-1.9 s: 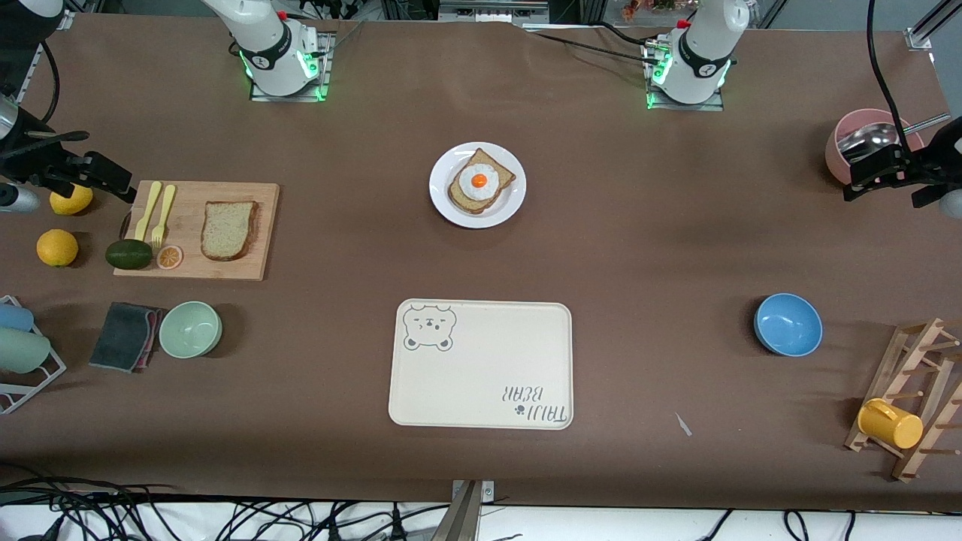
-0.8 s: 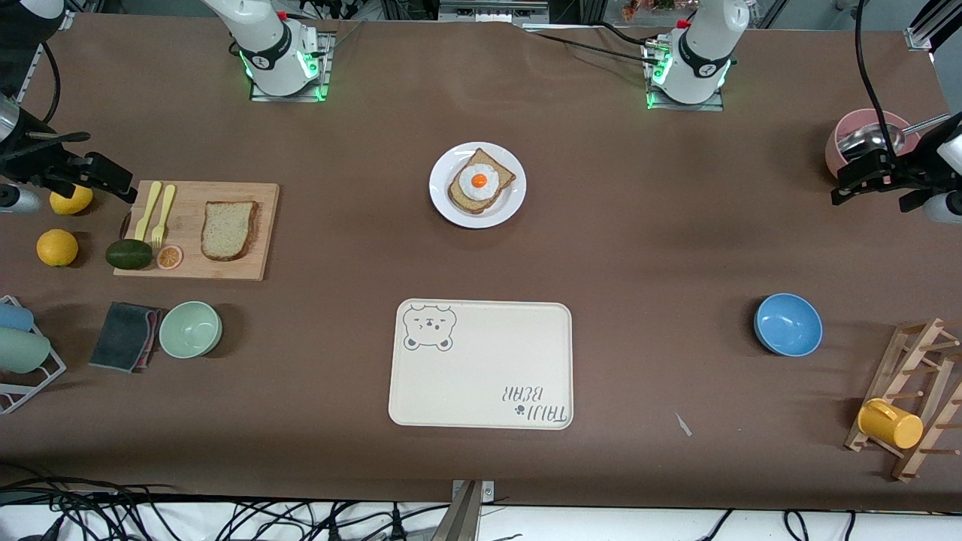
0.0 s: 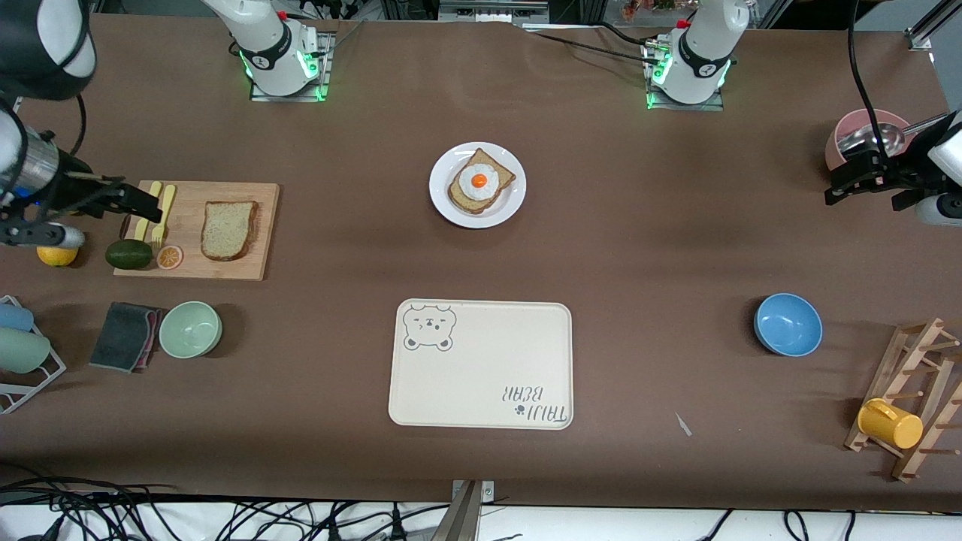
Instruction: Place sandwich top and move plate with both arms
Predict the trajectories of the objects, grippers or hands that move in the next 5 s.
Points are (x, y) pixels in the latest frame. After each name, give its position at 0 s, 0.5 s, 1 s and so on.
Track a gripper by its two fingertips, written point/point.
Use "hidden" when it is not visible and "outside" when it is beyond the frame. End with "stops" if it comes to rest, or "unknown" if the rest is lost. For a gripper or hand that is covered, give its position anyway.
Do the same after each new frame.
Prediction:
robot's right gripper: (101, 211)/(155, 216) (136, 234)/(188, 242) (180, 244)/(224, 257) (219, 240)/(251, 253) (229, 239)/(250, 248) (234, 243)/(242, 247) (233, 247)/(236, 249) (242, 246)/(245, 247) (354, 231)/(357, 232) (421, 210)/(424, 212) (469, 198)/(471, 199)

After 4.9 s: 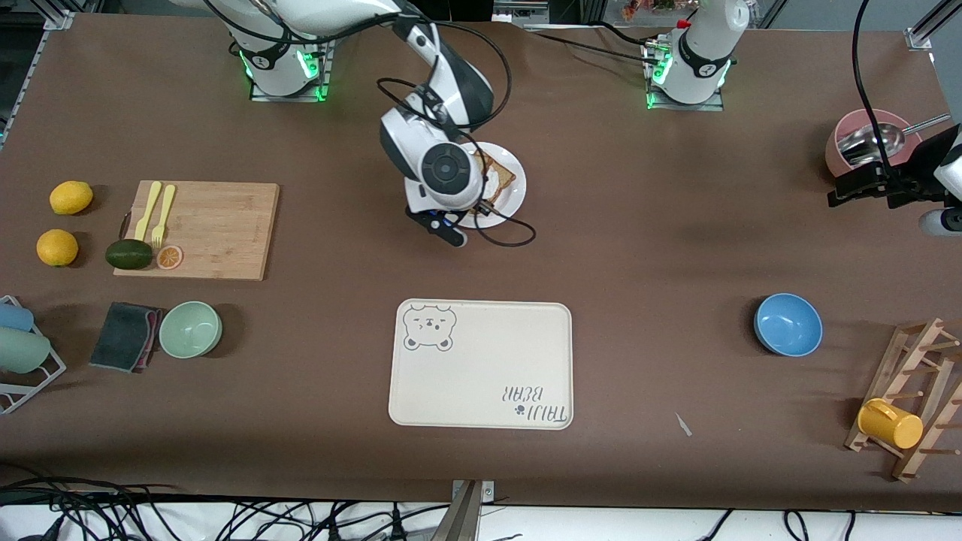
robot's left gripper: (831, 200)/(886, 202) (830, 202)/(883, 204) (830, 205)/(883, 206) (824, 210)/(874, 212) (782, 224)/(821, 235) (727, 242)/(755, 255) (687, 255)/(709, 267) (647, 255)/(665, 275) (595, 248)/(609, 270) (557, 231)/(570, 252) (532, 223)/(545, 242)
robot's right gripper: (462, 199)/(465, 200) (474, 197)/(477, 198) (478, 194)/(483, 197) (463, 193)/(490, 213) (384, 214)/(424, 233) (263, 250)/(313, 259) (165, 257)/(221, 263) (144, 248)/(201, 252) (104, 223)/(160, 227) (83, 205)/(142, 206) (65, 198)/(125, 198)

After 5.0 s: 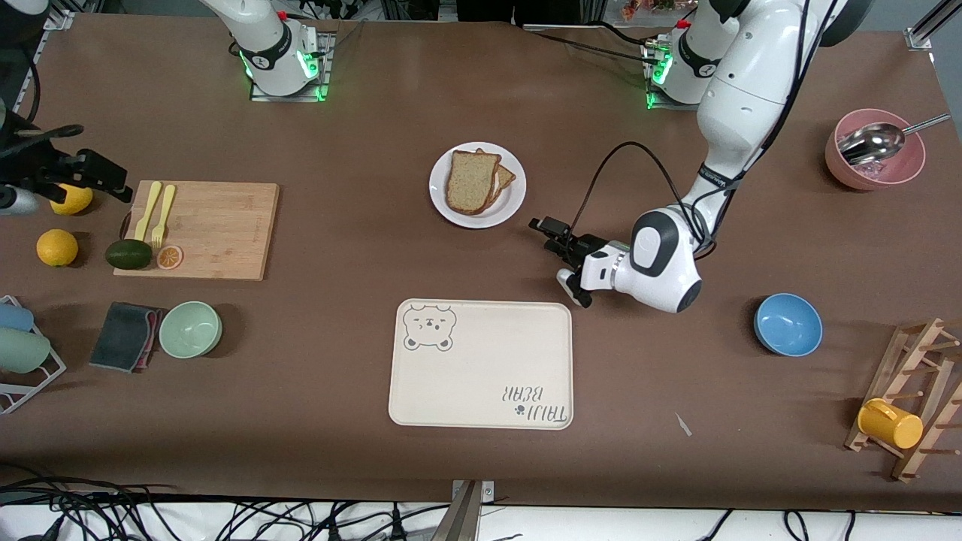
robot's left gripper: (530, 222)/(544, 242) (518, 217)/(533, 236) (513, 208)/(524, 223) (506, 203)/(517, 217) (505, 199)/(514, 212) (507, 197)/(515, 210) (507, 197)/(515, 209) (503, 195)/(510, 206) stops

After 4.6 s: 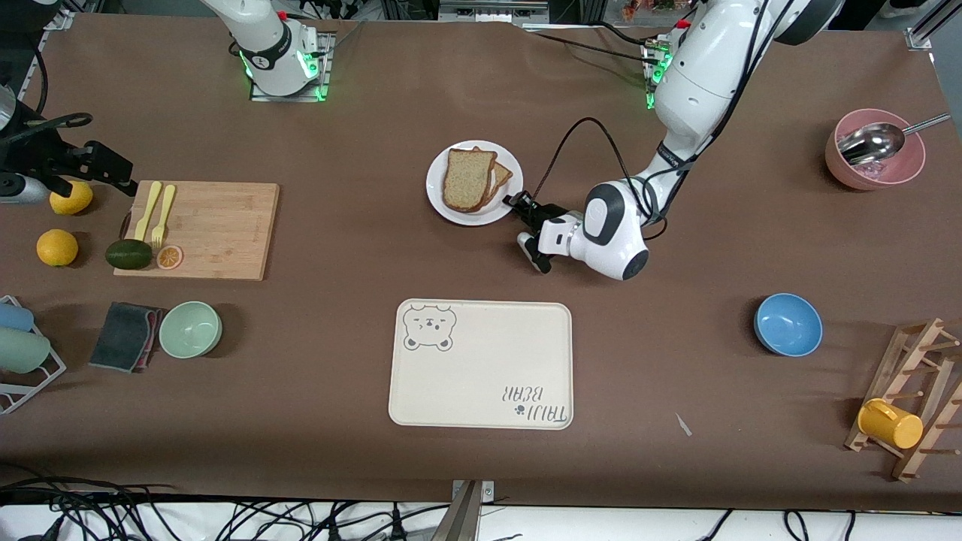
plain bread slice: (469, 179) (475, 182) (482, 186) (488, 201) (493, 238) (486, 281) (481, 329) (470, 352) (470, 355) stops
white round plate: (473, 182) (480, 185) (486, 188) (493, 203) (499, 240) (493, 282) (490, 327) (479, 349) (478, 351) stops
toast with fried egg: (478, 179) (484, 181) (491, 183) (497, 198) (502, 233) (495, 273) (489, 318) (478, 340) (477, 342) stops
robot's left gripper: (504, 198)/(506, 201) (505, 200)/(506, 201) (514, 204)/(514, 205) (533, 218)/(533, 219) (539, 253)/(540, 254) (536, 291)/(536, 292) (530, 325)/(531, 326) (522, 342)/(523, 342) (521, 350)/(522, 350) stops

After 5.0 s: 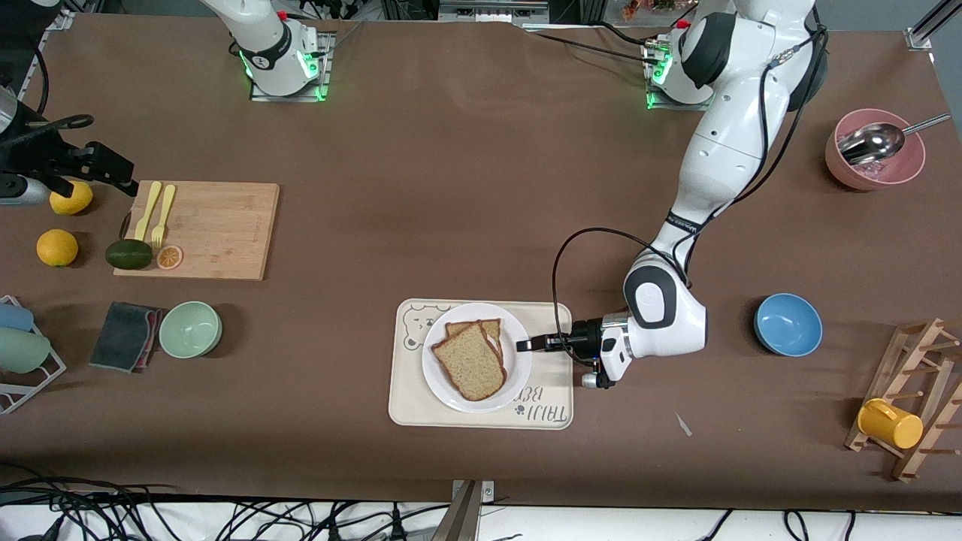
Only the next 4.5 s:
robot's left gripper: (516, 346)/(517, 346) (512, 347)/(520, 348) (523, 352)/(532, 353) (563, 338)/(579, 341) (657, 286)/(694, 297) (753, 253)/(805, 265) (824, 206)/(884, 211) (854, 183)/(922, 186) (864, 165)/(935, 171) (854, 169)/(925, 175)

